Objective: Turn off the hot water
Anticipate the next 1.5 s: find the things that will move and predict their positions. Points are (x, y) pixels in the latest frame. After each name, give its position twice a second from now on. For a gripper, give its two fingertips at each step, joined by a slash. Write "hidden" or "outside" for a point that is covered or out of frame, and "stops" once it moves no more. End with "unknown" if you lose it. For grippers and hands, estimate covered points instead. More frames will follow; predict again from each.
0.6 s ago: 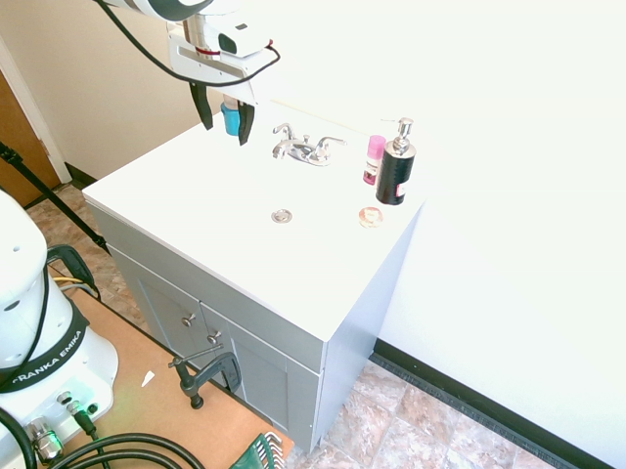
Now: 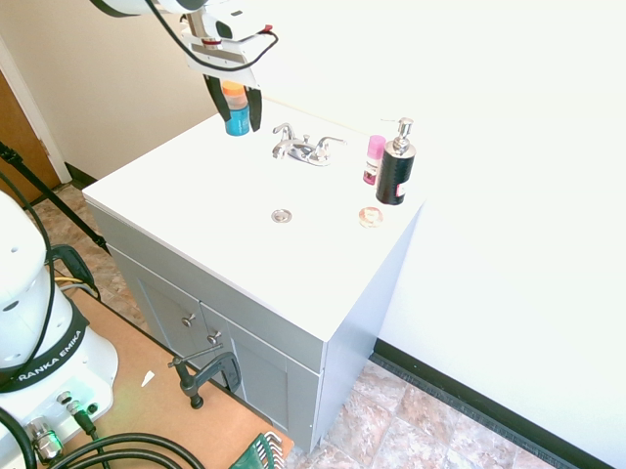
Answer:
black two-finger robot gripper: (228, 121)/(255, 131) (262, 126)/(285, 132) (278, 130)/(300, 134) (272, 132)/(292, 138)

